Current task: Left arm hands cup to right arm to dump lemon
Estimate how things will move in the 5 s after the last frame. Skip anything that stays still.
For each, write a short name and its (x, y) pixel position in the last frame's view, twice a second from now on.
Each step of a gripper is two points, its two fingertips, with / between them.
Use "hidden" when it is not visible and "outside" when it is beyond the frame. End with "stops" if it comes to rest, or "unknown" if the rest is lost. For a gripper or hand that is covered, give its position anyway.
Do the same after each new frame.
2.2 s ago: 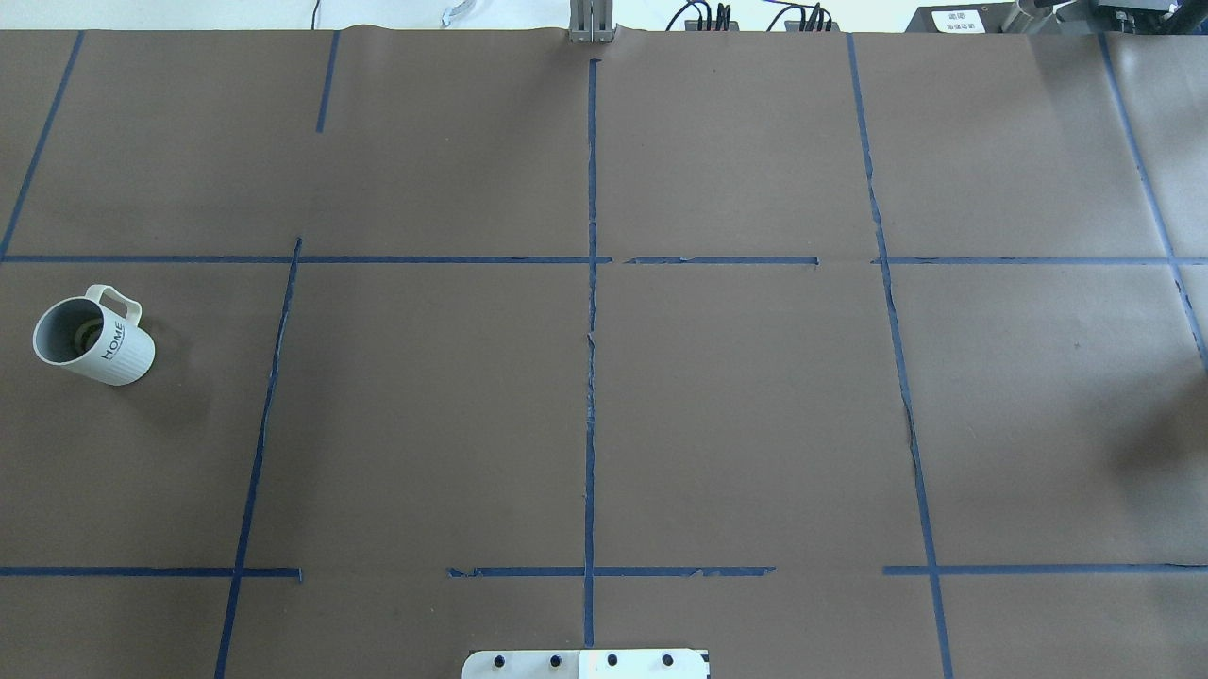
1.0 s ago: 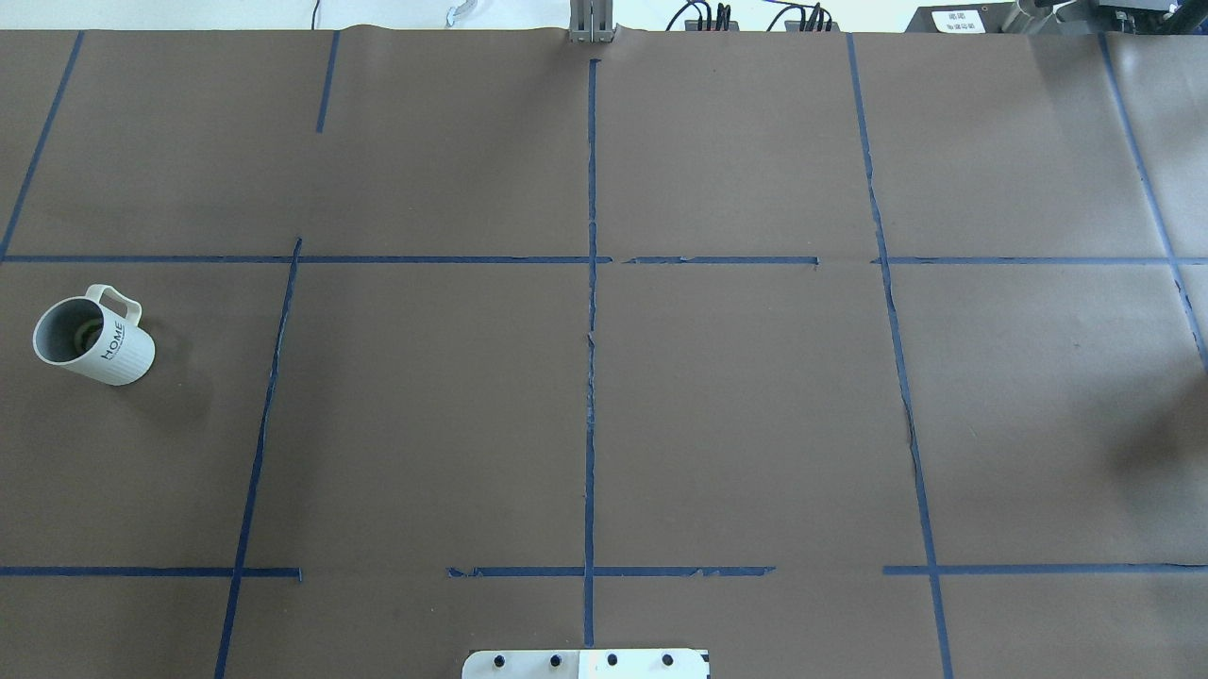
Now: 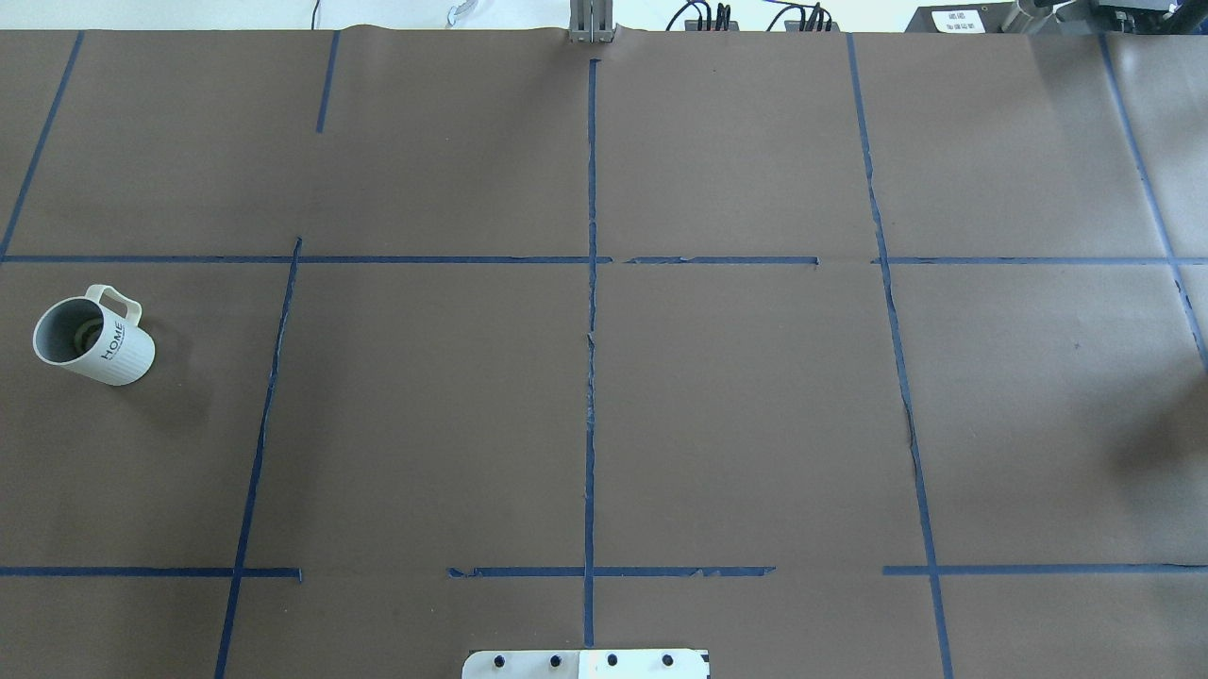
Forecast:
white mug: (94, 338) (94, 338) (94, 338) (94, 338) (94, 338) (150, 293) (310, 270) (486, 258) (570, 266) (643, 307) (675, 332)
yellow-green lemon: (91, 339) (91, 339) (91, 339) (91, 339) (91, 339) hidden hidden (485, 263) (568, 272) (640, 313) (672, 339)
robot's left gripper: outside outside outside/(15, 319) outside/(63, 343) (33, 348)/(65, 349) (95, 305)/(99, 305) (274, 264)/(278, 263) (453, 270)/(457, 268) (556, 284)/(559, 281) (610, 330)/(613, 328) (639, 355)/(642, 353)
robot's right gripper: outside outside outside outside outside (1117, 334)/(1178, 308) (949, 290)/(1014, 263) (802, 322)/(869, 284) (698, 365)/(770, 321) (650, 381)/(726, 336) (644, 381)/(720, 336)

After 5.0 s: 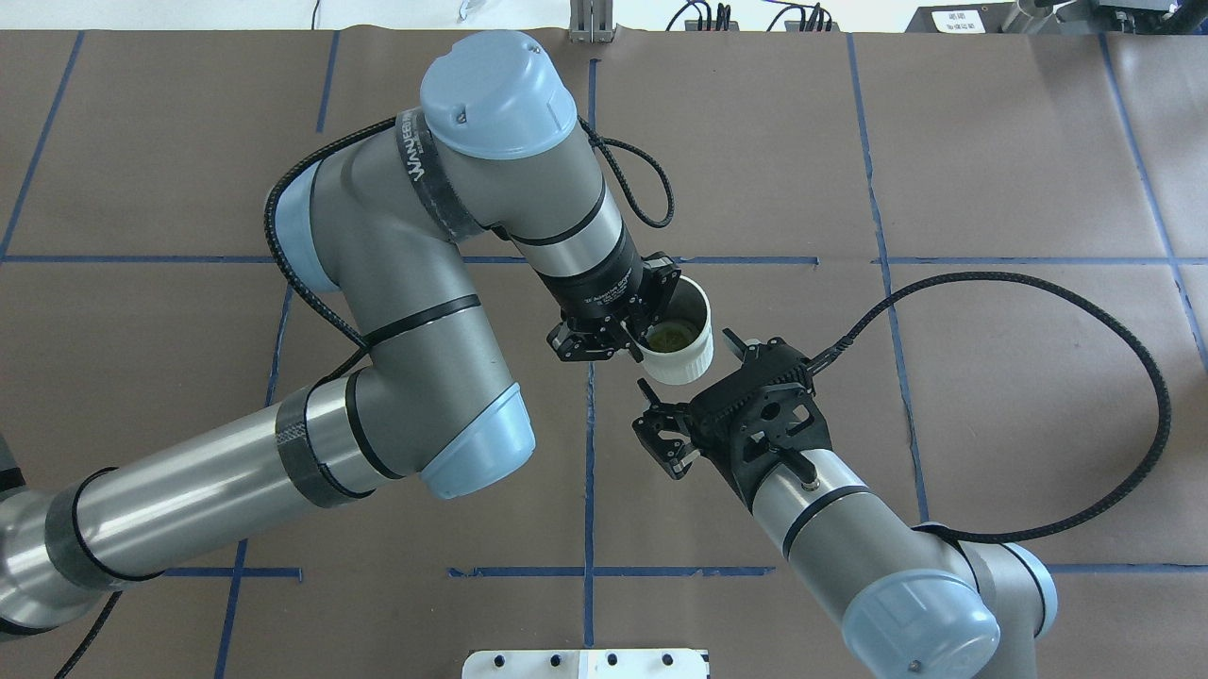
white mug: (674, 330) (686, 344) (693, 347) (726, 342) (759, 337) (834, 301) (1045, 215) (1175, 210) hidden hidden hidden
yellow-green lemon: (670, 338) (684, 352) (691, 360) (723, 356) (754, 352) (776, 349) hidden hidden hidden hidden hidden
robot's left gripper: (637, 353)/(640, 351) (648, 369)/(651, 366) (654, 380)/(658, 377) (640, 394)/(678, 365) (596, 349)/(676, 285) (540, 326)/(615, 263) (527, 322)/(600, 259) (525, 319)/(597, 257) stops
robot's right gripper: (644, 380)/(720, 336) (644, 381)/(720, 337) (648, 376)/(723, 333) (652, 373)/(720, 334) (682, 373)/(751, 337) (819, 304)/(891, 289) (1009, 229)/(1080, 229) (1152, 204)/outside outside outside outside

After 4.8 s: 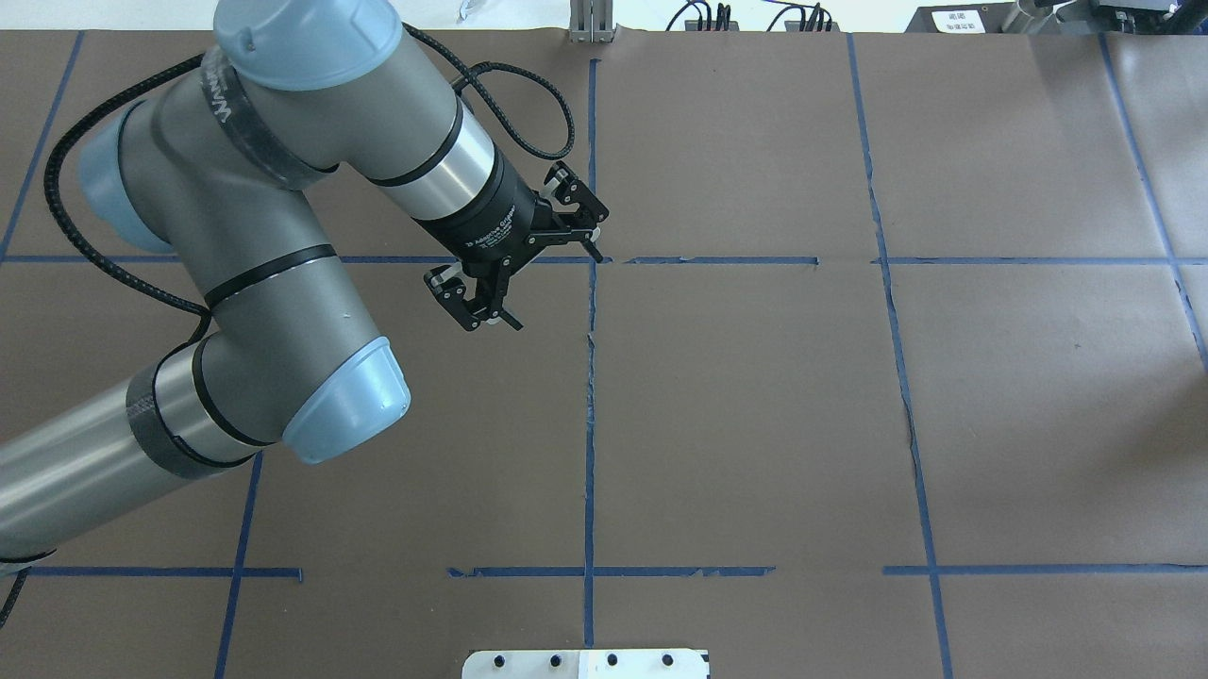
white mug: hidden hidden hidden hidden hidden hidden hidden hidden hidden (1154, 114) (1003, 136)
robot's left gripper: (519, 319)/(592, 259) (516, 313)/(589, 251) (495, 318)/(569, 256) (481, 309)/(555, 246) (475, 304)/(549, 238) (474, 303)/(548, 237) (472, 300)/(546, 235) (472, 299)/(545, 234) (470, 296)/(544, 230) (455, 266)/(528, 199) (441, 236)/(514, 168)
robot's right gripper: outside outside outside outside outside outside outside outside outside (1154, 54)/(1117, 140) (953, 45)/(971, 119)

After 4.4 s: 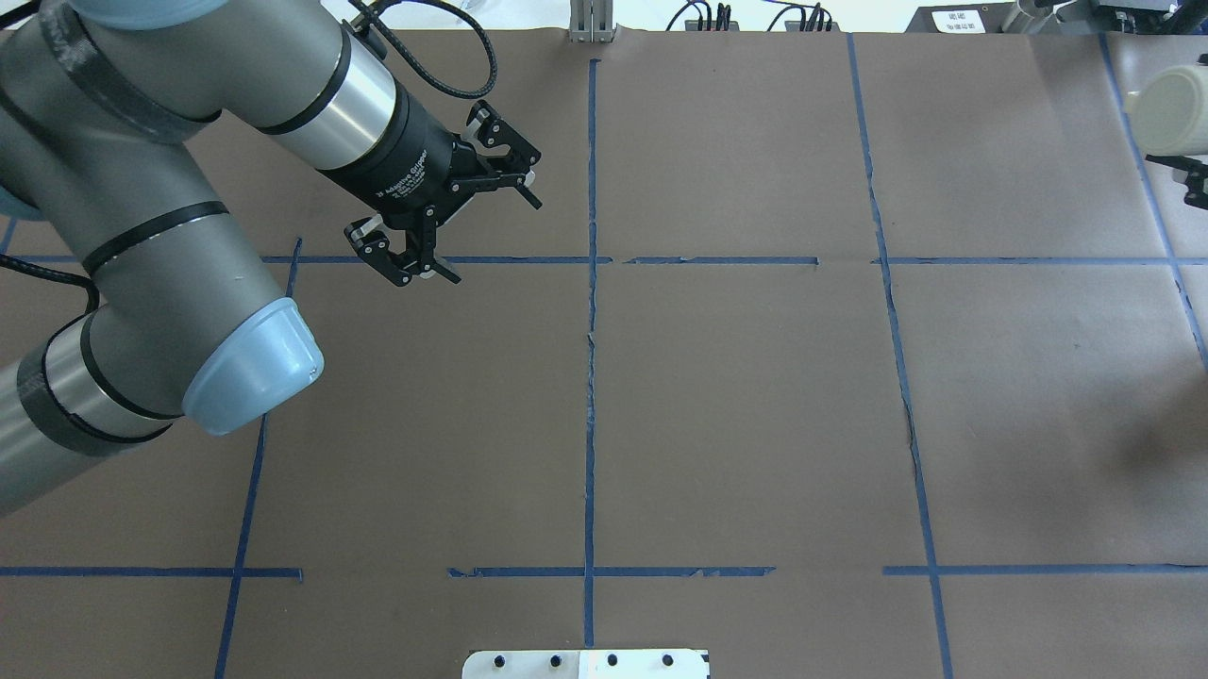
white mug: (1183, 109) (1032, 131) (880, 153) (744, 189) (679, 237) (639, 246) (624, 248) (617, 249) (612, 251) stops
robot's left gripper: (458, 272)/(531, 205) (444, 242)/(517, 174) (431, 223)/(506, 158) (431, 221)/(508, 161) (453, 211)/(537, 153) (487, 223)/(576, 177) (516, 265)/(606, 229) (530, 280)/(611, 252) (544, 281)/(600, 262) (554, 280)/(590, 268) (568, 276)/(571, 275)
robot's right gripper: (1196, 65)/(1151, 151) (993, 37)/(1000, 115) (819, 115)/(876, 157) (683, 220)/(760, 233) (636, 270)/(714, 269) (602, 279)/(680, 269) (595, 283)/(672, 267) (589, 284)/(666, 265) (584, 288)/(661, 266) (582, 293)/(658, 270) (567, 311)/(647, 282)

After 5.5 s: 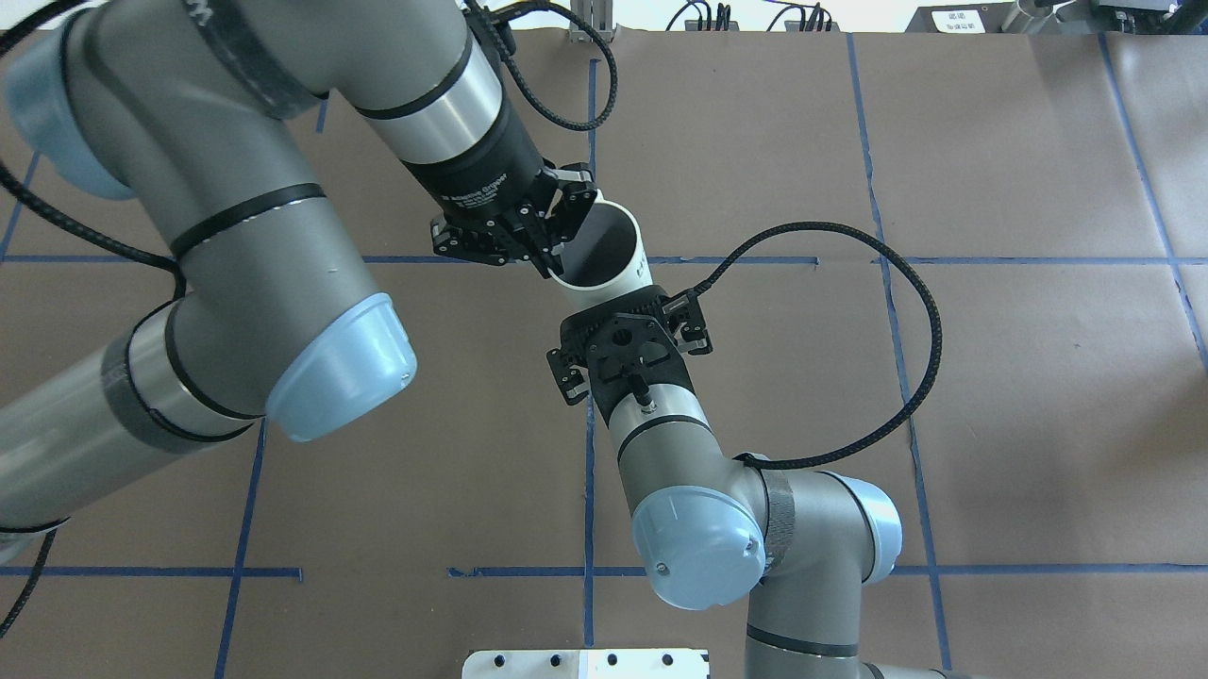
white mug: (598, 253) (516, 237) (346, 285) (169, 342) (114, 338) (86, 346) (62, 356) stops
robot's left gripper: (552, 270)/(556, 269) (436, 243)/(440, 241) (289, 283)/(292, 282) (116, 330)/(119, 331) (49, 329)/(52, 330) (12, 329)/(15, 329) outside/(5, 343) outside/(31, 330) outside outside outside
robot's right gripper: (575, 322)/(653, 292) (568, 324)/(646, 294) (640, 295)/(719, 265) (774, 259)/(851, 233) (951, 252)/(1023, 232) (1074, 259)/(1144, 247) (1085, 262)/(1155, 250) (1102, 270)/(1172, 260) (1187, 315)/outside outside outside

